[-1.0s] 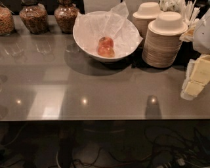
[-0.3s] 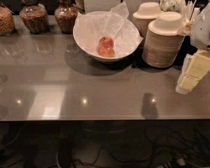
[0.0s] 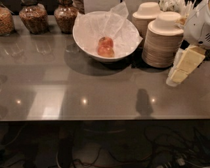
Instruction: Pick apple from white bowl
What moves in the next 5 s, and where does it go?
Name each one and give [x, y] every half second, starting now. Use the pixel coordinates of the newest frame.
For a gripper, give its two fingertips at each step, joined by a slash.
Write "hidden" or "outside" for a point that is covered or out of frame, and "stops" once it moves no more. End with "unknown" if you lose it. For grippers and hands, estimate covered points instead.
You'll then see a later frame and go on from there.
robot gripper: [172, 85]/[171, 79] [153, 71]/[153, 65] [136, 59]/[137, 52] [130, 53]/[131, 47] [124, 53]/[125, 46] [116, 51]/[118, 44] [111, 47]/[113, 40] [106, 45]/[108, 37] [102, 48]/[105, 39] [101, 51]/[103, 43] [101, 53]/[104, 45]

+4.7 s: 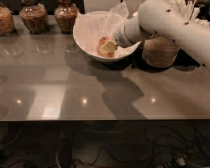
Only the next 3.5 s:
red apple: [106, 52] [106, 52] [106, 52] [106, 51] [108, 50] [109, 48] [112, 43] [114, 38]
robot gripper: [101, 52]/[103, 44] [102, 54]/[104, 45] [102, 55]/[104, 46] [102, 56]/[104, 47] [103, 56]/[105, 47] [104, 55]/[106, 46] [107, 51]/[109, 40] [110, 47]/[112, 36]

